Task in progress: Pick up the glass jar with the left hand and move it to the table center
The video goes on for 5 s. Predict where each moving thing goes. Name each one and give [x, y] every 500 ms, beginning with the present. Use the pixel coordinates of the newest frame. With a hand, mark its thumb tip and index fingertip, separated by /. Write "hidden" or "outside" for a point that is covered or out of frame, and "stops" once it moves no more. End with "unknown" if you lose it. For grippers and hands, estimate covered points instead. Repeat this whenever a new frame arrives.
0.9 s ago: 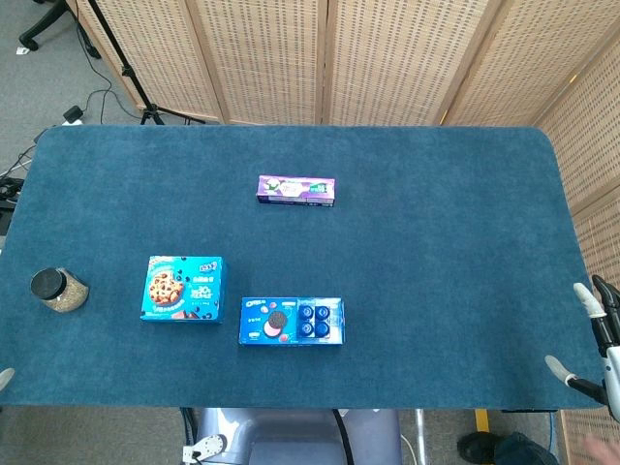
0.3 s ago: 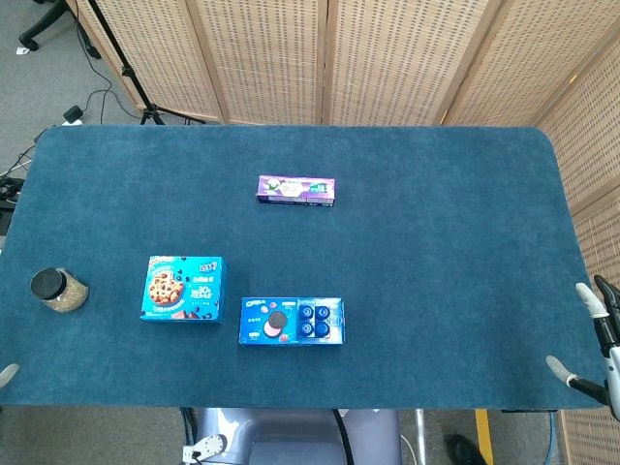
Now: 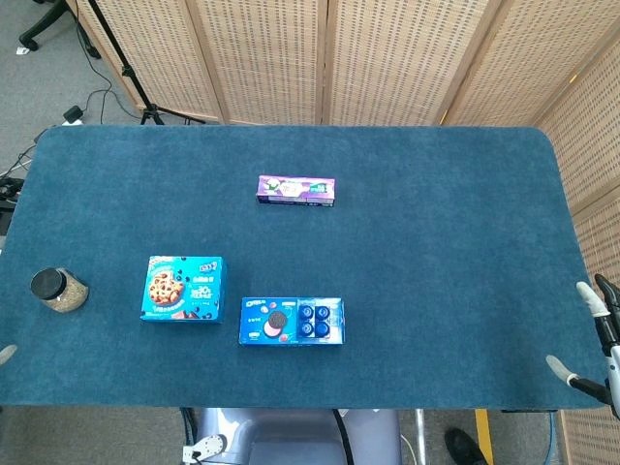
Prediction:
glass jar with black lid: [60, 290] [60, 290] [61, 288] [71, 279] [81, 262] [84, 245] [86, 233] stops
left robot hand: [15, 347]/[0, 283] [22, 306]/[0, 247] [46, 299]/[34, 236] [61, 294]/[52, 230] [80, 280]/[73, 215] [91, 261]/[84, 198] [93, 245]/[84, 181] [76, 249]/[57, 184] [51, 263]/[17, 202] [44, 254]/[7, 205] [76, 240]/[39, 200]
right robot hand: [547, 357]/[578, 283] [542, 357]/[572, 283] [542, 357]/[570, 283] [542, 357]/[570, 283] [542, 355]/[571, 281] [540, 347]/[567, 273] [539, 342]/[566, 268] [535, 344]/[561, 270] [529, 346]/[552, 272] stops

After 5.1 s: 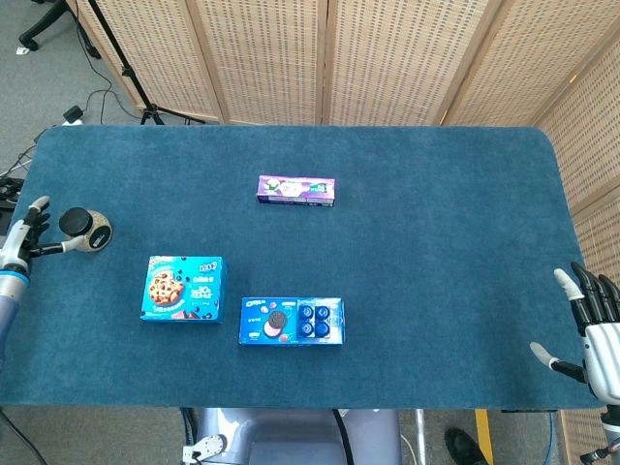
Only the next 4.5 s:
glass jar with black lid: [86, 230] [102, 227] [134, 222] [167, 222] [201, 226] [227, 228] [249, 233] [276, 241] [300, 251] [304, 253]
left robot hand: [83, 237]/[47, 198] [108, 237]/[77, 198] [138, 237]/[113, 198] [170, 238]/[150, 197] [202, 245]/[186, 199] [227, 248]/[213, 202] [250, 253]/[236, 207] [276, 259]/[263, 215] [300, 270]/[288, 225] [282, 257]/[265, 207]
right robot hand: [532, 344]/[556, 270] [533, 345]/[558, 271] [534, 345]/[559, 270] [534, 344]/[560, 270] [535, 344]/[560, 270] [538, 343]/[564, 269] [540, 343]/[567, 268] [540, 342]/[568, 267] [544, 340]/[573, 266] [544, 342]/[574, 267]

